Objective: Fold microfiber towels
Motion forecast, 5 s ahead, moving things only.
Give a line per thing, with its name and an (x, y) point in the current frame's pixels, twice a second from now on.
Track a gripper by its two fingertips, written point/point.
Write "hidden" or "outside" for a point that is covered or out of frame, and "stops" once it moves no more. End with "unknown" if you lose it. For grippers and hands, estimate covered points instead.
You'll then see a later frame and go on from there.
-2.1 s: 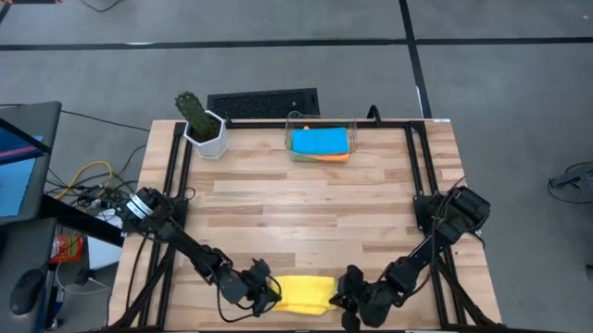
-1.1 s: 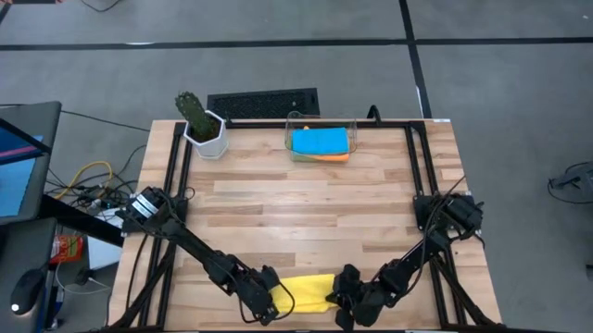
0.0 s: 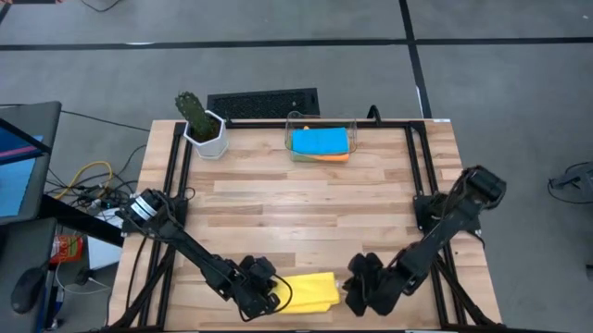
yellow microfiber towel: (305, 293) (305, 293) (305, 293) (306, 292) (310, 290) (314, 288) (312, 264) (299, 208) (290, 151) (305, 129) (316, 139)
robot's left gripper: (275, 285)/(275, 285) (279, 286)/(279, 286) (280, 286)/(280, 286) (281, 284)/(281, 284) (284, 284)/(284, 284) (286, 284)/(286, 284) (278, 261)/(278, 261) (244, 205)/(244, 205) (217, 172)/(217, 172) (209, 163)/(209, 163) (208, 158)/(208, 158)
robot's right gripper: (342, 288)/(344, 284) (340, 289)/(349, 282) (332, 292)/(341, 285) (331, 291)/(338, 284) (344, 278)/(353, 270) (335, 283)/(346, 275) (340, 270)/(340, 269) (324, 222)/(325, 221) (300, 150)/(300, 150) (325, 128)/(325, 128) (336, 136)/(336, 136)

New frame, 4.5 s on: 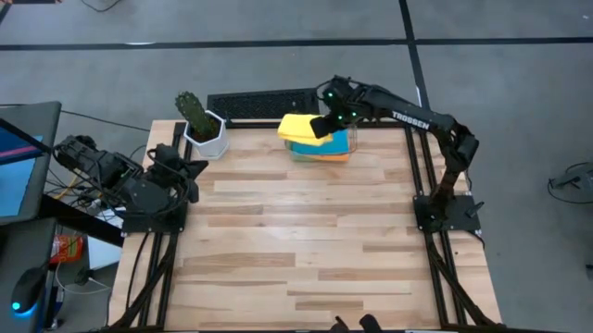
yellow microfiber towel: (305, 129) (316, 139) stops
robot's left gripper: (209, 163)/(209, 163) (208, 158)/(208, 158) (208, 158)/(208, 158) (201, 155)/(201, 155) (212, 173)/(212, 173) (223, 189)/(223, 189) (225, 197)/(225, 197) (219, 231)/(219, 232) stops
robot's right gripper: (325, 128)/(325, 128) (336, 136)/(336, 136) (341, 133)/(350, 128) (338, 122)/(343, 112) (362, 154)/(363, 142) (365, 180)/(364, 171) (367, 171)/(369, 163) (364, 178)/(367, 170) stops

